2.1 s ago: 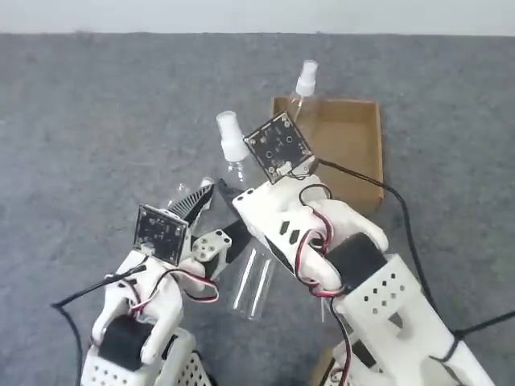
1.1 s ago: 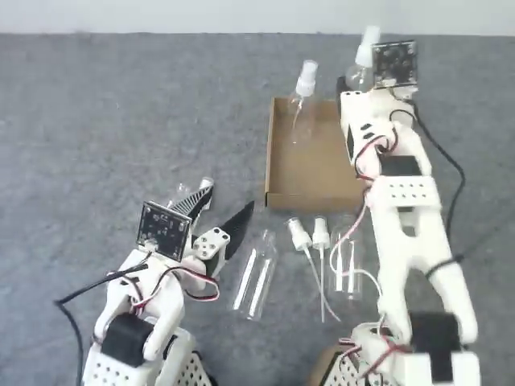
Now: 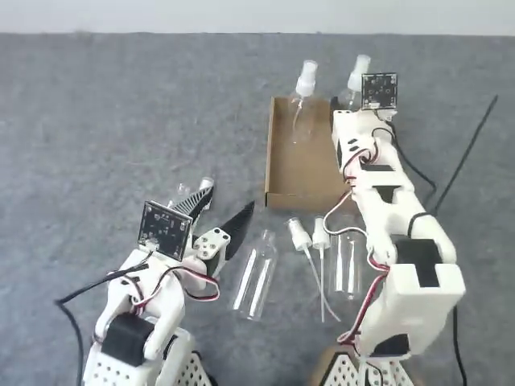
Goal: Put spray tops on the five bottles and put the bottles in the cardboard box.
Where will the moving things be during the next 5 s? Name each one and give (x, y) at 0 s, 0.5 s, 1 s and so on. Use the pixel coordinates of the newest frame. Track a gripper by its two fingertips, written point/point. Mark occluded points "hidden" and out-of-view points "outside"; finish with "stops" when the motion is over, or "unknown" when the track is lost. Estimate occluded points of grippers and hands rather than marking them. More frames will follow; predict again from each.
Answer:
clear bottle with white spray top: (352, 98) (352, 98) (352, 98) (355, 101) (359, 105) (363, 108) stops
left gripper: (214, 186)/(254, 201) (214, 186)/(254, 201) (214, 186)/(254, 201) (214, 186)/(254, 201) (214, 186)/(254, 201) (214, 186)/(254, 201) (214, 186)/(254, 202) (214, 187)/(254, 202) (210, 186)/(251, 200) (201, 183)/(243, 194) (189, 180)/(231, 188)
right gripper: (334, 96)/(365, 96) (334, 96)/(365, 96) (334, 96)/(365, 96) (336, 98)/(371, 98) (338, 99)/(378, 100) (340, 100)/(385, 101) (348, 80)/(393, 83) (361, 105)/(404, 107) (367, 178)/(404, 176) (355, 221)/(384, 218) (355, 256)/(378, 252)

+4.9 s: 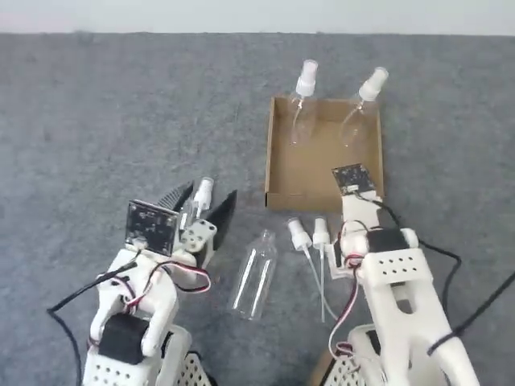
clear plastic bottle: hidden (415, 253) hidden hidden hidden hidden hidden hidden (469, 233) hidden hidden
white spray top with tube: (196, 225) (196, 225) (196, 225) (196, 225) (197, 223) (199, 222) (196, 213) (189, 219) (182, 237) (179, 235) (168, 212)
left gripper: (194, 181)/(237, 190) (169, 176)/(210, 179) (170, 180)/(207, 180) (187, 189)/(218, 190) (201, 191)/(222, 193) (207, 191)/(222, 194) (204, 178)/(219, 181) (195, 178)/(212, 181) (187, 195)/(204, 198) (183, 191)/(200, 194) (166, 162)/(185, 164)
right gripper: (345, 256)/(369, 251) (396, 256)/(416, 257) (430, 248)/(453, 253) (451, 236)/(485, 243) (455, 230)/(491, 239) (455, 229)/(491, 238) (455, 229)/(490, 238) (452, 220)/(487, 229) (445, 210)/(478, 219) (439, 205)/(470, 213) (400, 180)/(434, 180)

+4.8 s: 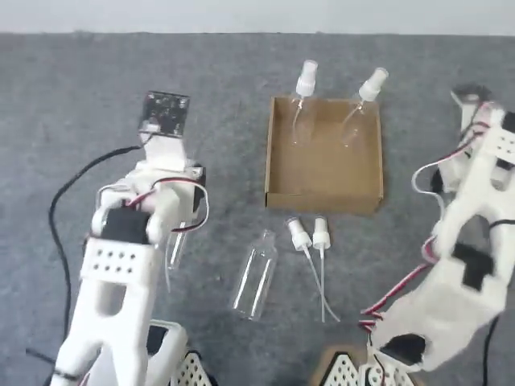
clear plastic bottle: hidden hidden hidden hidden (241, 229) (239, 232) (235, 229) (230, 222) stops
white spray top with tube: (174, 232) (159, 183) (160, 158) (161, 132) (166, 123) (177, 137) (186, 151) (193, 164) (204, 181) (217, 202) (217, 202)
left gripper: (177, 183)/(195, 186) (150, 130)/(171, 131) (143, 106)/(165, 105) (136, 81)/(158, 79) (137, 73)/(159, 69) (151, 87)/(171, 84) (160, 102)/(180, 99) (166, 117)/(187, 114) (160, 122)/(184, 120) (144, 121)/(175, 119) (179, 140)/(202, 142)
right gripper: (436, 190)/(468, 197) (346, 165)/(381, 154) (296, 188)/(328, 175) (245, 212)/(274, 195) (213, 227)/(241, 208) (209, 230)/(237, 209) (204, 227)/(230, 201) (199, 219)/(223, 188) (196, 215)/(221, 183) stops

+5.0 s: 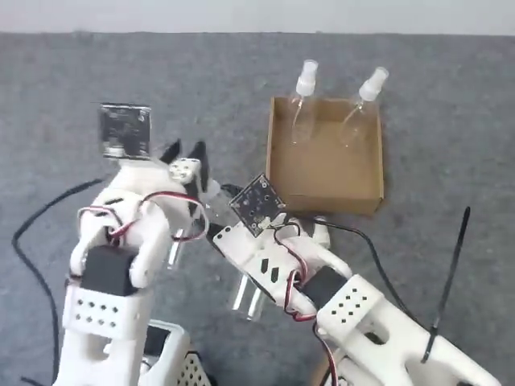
clear plastic bottle: (230, 220) (230, 220) (250, 189) (270, 157) (262, 159) (276, 164) hidden hidden hidden hidden hidden
white spray top with tube: (217, 202) hidden hidden (262, 129) (256, 135) (273, 143) hidden hidden hidden hidden hidden
left gripper: (179, 140)/(202, 142) (200, 136)/(221, 142) (191, 156)/(225, 164) (182, 177)/(228, 187) (196, 180)/(244, 196) (200, 182)/(247, 199) (187, 178)/(217, 188) (171, 171)/(178, 173) stops
right gripper: (196, 215)/(223, 185) (196, 215)/(223, 185) (216, 175)/(248, 153) (237, 136)/(274, 121) (228, 140)/(266, 125) (241, 142)/(280, 128) (278, 131)/(314, 120) (292, 144)/(323, 134) (291, 147)/(320, 138) (290, 147)/(321, 138) (288, 148)/(325, 138)

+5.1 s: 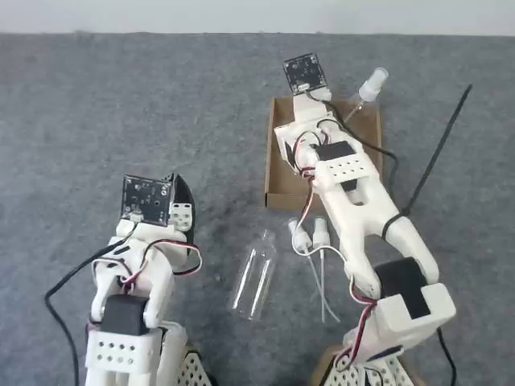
white spray top with tube: (322, 264) (322, 264) (322, 264) (322, 264) (322, 264) (322, 264) (322, 264) (328, 264) (335, 264) (333, 264) (330, 259)
right gripper: (288, 148)/(326, 138) (288, 146)/(327, 135) (304, 144)/(345, 133) (320, 143)/(363, 131) (319, 170)/(358, 159) (313, 204)/(349, 193) (308, 238)/(339, 228) (311, 246)/(336, 237) (316, 248)/(335, 240) (314, 246)/(330, 239) (310, 239)/(325, 233)

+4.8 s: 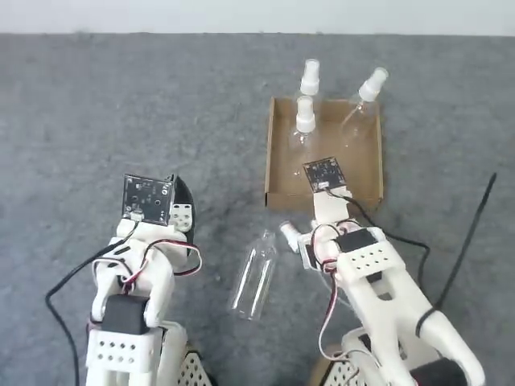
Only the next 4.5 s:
white spray top with tube: (332, 264) (326, 251) (319, 238) (285, 224) (232, 207) (223, 226) stops
white spray top with curved tube: (316, 265) (312, 266) (308, 267) hidden hidden hidden (307, 267) stops
right gripper: (312, 245)/(327, 239) (306, 230)/(322, 223) (299, 215)/(317, 207) (269, 199)/(286, 192) (221, 183)/(238, 178) (223, 207)/(245, 199) (243, 216)/(265, 203) (278, 247)/(299, 235) (286, 253)/(307, 243) (285, 255)/(304, 244)

